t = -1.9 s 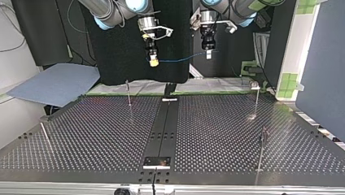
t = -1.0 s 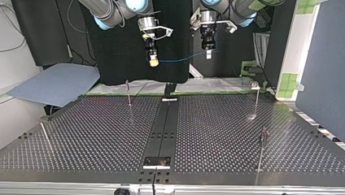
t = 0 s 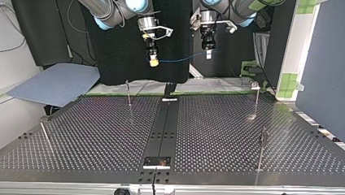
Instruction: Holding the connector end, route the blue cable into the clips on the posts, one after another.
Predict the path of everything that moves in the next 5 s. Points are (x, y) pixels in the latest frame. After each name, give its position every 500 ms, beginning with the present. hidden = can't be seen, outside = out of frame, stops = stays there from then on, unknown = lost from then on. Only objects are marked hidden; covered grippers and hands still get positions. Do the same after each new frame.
blue cable: (182, 60) (182, 60) (182, 60) (182, 60) (182, 60) (182, 60) (182, 60) (182, 60) (182, 60) (188, 58) (191, 52)
robot's left gripper: (208, 56) (208, 56) (208, 56) (208, 56) (208, 56) (208, 56) (208, 56) (208, 56) (208, 56) (214, 54) (214, 53)
robot's right gripper: (154, 62) (154, 62) (154, 62) (154, 62) (154, 62) (154, 62) (154, 62) (154, 62) (154, 62) (161, 59) (166, 50)

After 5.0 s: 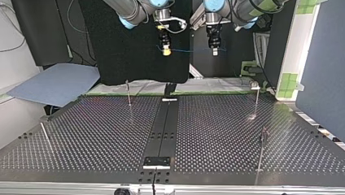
blue cable: (191, 52) (189, 54) (188, 57) (193, 68) (201, 73) (207, 78) (212, 84) (217, 90) (221, 97) (224, 105) (228, 109)
robot's left gripper: (214, 53) (210, 54) (214, 57) (220, 63) (232, 70) (246, 75) (248, 82) (256, 88) (260, 98) (265, 105) (275, 115)
robot's right gripper: (166, 50) (166, 48) (161, 57) (162, 73) (167, 79) (173, 83) (179, 90) (179, 96) (181, 102) (182, 110) (184, 112)

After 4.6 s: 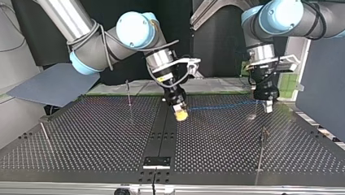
blue cable: (225, 107) (229, 110) (234, 113) (237, 117) (237, 119) (237, 120) (236, 122) (234, 124) (232, 125) (230, 125) (225, 126)
robot's left gripper: (268, 109) (276, 116) (284, 122) (288, 127) (302, 133) (295, 135) (293, 137) (290, 140) (289, 142) (284, 145) (283, 145)
robot's right gripper: (182, 112) (184, 113) (184, 116) (184, 118) (184, 119) (182, 120) (178, 122) (177, 123) (175, 125) (171, 127) (161, 131)

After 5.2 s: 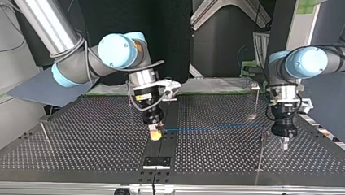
blue cable: (224, 126) (223, 127) (220, 128) (215, 131) (218, 132) (224, 132) (229, 133) (235, 134) stops
robot's right gripper: (158, 132) (155, 134) (153, 133) (142, 135) (149, 137) (163, 139) (173, 139) (185, 139) stops

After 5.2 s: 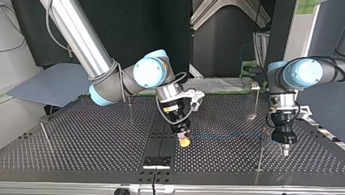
robot's left gripper: (284, 152) (283, 155) (279, 155) (280, 154) (283, 152) (276, 145) (274, 134) (281, 128) (268, 122) (275, 121) (276, 120)

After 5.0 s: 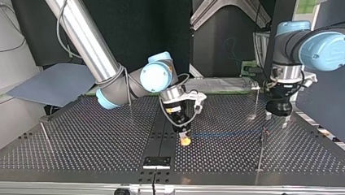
robot's left gripper: (276, 120) (280, 117) (274, 119) (269, 118) (268, 118) (267, 118) (266, 116) (257, 113) (252, 114) (246, 116) (231, 126)
robot's right gripper: (187, 137) (187, 137) (188, 136) (188, 136) (187, 136) (187, 136) (185, 135) (182, 137) (180, 140) stops

